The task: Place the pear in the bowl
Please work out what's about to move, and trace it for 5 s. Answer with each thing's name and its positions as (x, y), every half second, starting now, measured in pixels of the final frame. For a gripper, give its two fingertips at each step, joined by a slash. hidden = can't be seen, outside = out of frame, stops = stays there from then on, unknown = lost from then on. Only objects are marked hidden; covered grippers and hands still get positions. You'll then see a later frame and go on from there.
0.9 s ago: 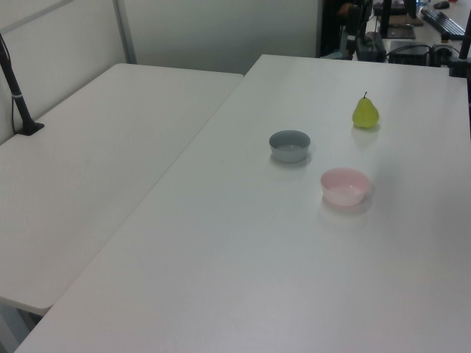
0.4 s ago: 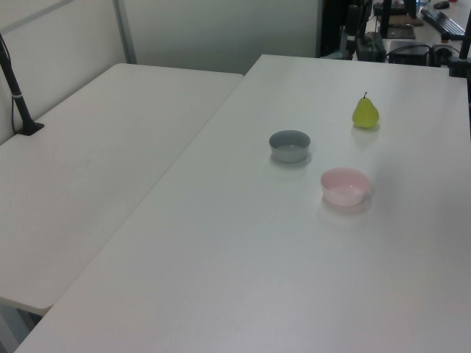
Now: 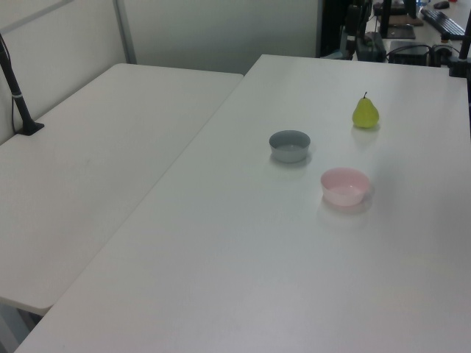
green pear: (366, 114) (366, 114) (366, 114) (366, 114) (366, 114) (366, 114) (366, 115) (365, 115) (361, 105) (356, 102) (356, 122)
gripper: (359, 38)/(350, 50) (359, 38)/(351, 50) (369, 44)/(373, 58) (369, 71)/(370, 87) (374, 90)/(371, 103) (368, 99)/(364, 112) (364, 109)/(360, 118) (363, 109)/(360, 118) (360, 98)/(358, 106) (352, 97)/(351, 105) (354, 109)/(352, 119)

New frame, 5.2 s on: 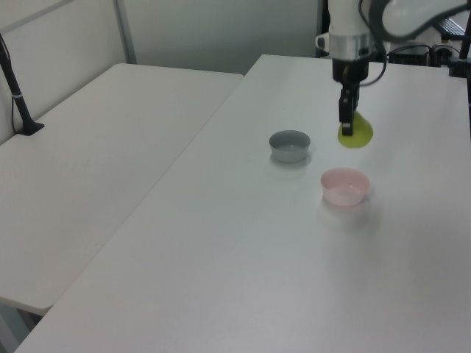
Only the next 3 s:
green pear: (355, 130) (346, 157) (344, 172) (343, 180) stops
gripper: (351, 124)/(347, 136) (343, 149)/(339, 161) (340, 163)/(336, 176) (339, 171)/(335, 184) (339, 167)/(333, 185) (345, 125)/(335, 146) (358, 50)/(344, 65)

